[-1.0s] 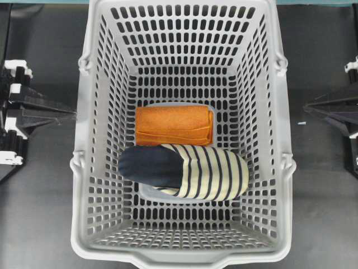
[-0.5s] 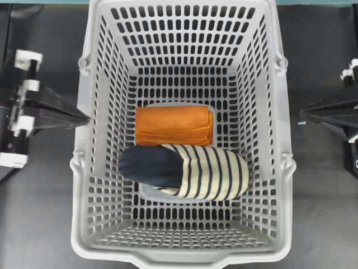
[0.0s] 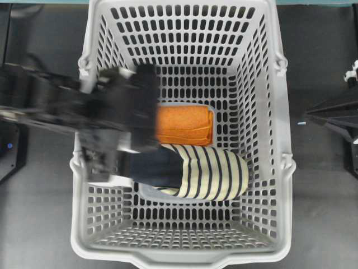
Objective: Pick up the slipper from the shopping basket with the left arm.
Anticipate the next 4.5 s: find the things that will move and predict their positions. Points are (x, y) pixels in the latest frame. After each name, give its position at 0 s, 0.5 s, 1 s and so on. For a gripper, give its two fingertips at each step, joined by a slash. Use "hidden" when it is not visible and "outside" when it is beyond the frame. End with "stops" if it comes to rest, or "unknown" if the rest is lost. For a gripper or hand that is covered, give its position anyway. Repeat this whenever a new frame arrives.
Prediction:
striped slipper: (183, 171) (183, 171) (183, 171) (182, 169) (177, 167) (178, 150) (178, 151) stops
left gripper: (115, 109)/(111, 165) (171, 129)/(163, 186) (184, 141)/(178, 195) (183, 145)/(178, 190) (181, 135)/(174, 186) (177, 117)/(172, 167) stops
right gripper: (305, 112)/(305, 115) (308, 115)/(308, 119) (307, 120)/(307, 123) (308, 120)/(308, 124) (313, 120)/(313, 123) (318, 120)/(318, 124) (320, 120)/(320, 123) (322, 120)/(322, 123) stops

